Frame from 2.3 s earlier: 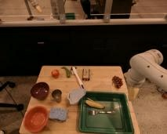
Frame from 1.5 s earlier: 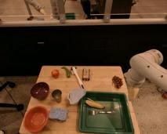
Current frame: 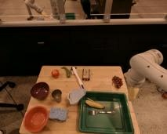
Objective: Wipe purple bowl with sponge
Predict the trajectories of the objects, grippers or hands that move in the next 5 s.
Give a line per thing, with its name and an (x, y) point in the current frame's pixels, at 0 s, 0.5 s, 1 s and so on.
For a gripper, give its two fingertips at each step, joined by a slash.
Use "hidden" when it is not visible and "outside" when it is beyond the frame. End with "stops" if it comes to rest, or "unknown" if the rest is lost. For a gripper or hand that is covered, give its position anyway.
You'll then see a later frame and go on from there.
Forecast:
robot's right gripper: (130, 100)/(124, 77) (129, 101)/(122, 79) (119, 107)/(112, 83) (109, 117)/(99, 90) (109, 118)/(97, 92) (102, 120)/(92, 94) (83, 124)/(79, 97) (73, 128)/(71, 102) (73, 128)/(71, 102) (71, 130)/(70, 103) (66, 132)/(66, 105)

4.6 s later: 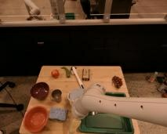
blue sponge: (58, 114) (58, 114) (58, 114) (58, 114) (58, 114) (58, 114) (58, 115) (57, 116) (55, 114) (49, 110) (42, 105)
robot's right gripper: (70, 131)/(69, 103) (65, 132)/(64, 105) (61, 132)/(61, 107) (61, 132)/(62, 106) (60, 132)/(62, 106) (59, 132)/(60, 106) (58, 127)/(58, 110) (58, 119)/(58, 116) (56, 115)/(56, 114) (51, 111)/(51, 109) (44, 106)/(43, 105)

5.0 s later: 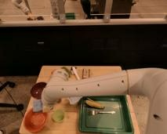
blue sponge: (42, 105) (41, 105) (39, 100) (37, 94) (36, 90) (37, 89) (39, 89) (40, 89) stops
robot's right gripper: (44, 106)/(43, 105) (42, 105)/(42, 103) (41, 102)/(41, 101) (38, 94)/(38, 93) (36, 91)/(36, 89) (36, 89)/(36, 88) (39, 90)/(39, 89) (40, 90)/(40, 89) (40, 90)/(40, 89) (40, 89)/(40, 88) (40, 88)/(40, 87)

